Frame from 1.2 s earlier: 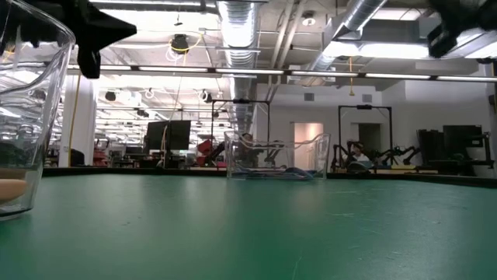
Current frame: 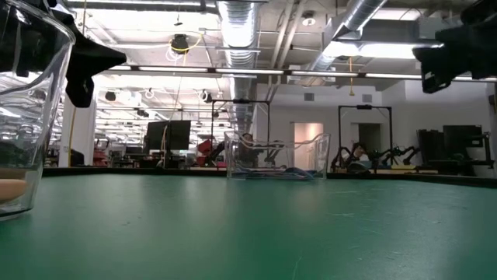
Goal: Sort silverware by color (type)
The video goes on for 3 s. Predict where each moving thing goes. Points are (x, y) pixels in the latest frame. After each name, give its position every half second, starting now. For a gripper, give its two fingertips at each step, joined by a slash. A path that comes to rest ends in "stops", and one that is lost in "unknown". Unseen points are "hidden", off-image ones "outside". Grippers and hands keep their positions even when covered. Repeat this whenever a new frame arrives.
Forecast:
robot's right gripper: (437, 33)/(412, 50) (437, 45)/(412, 61) stops

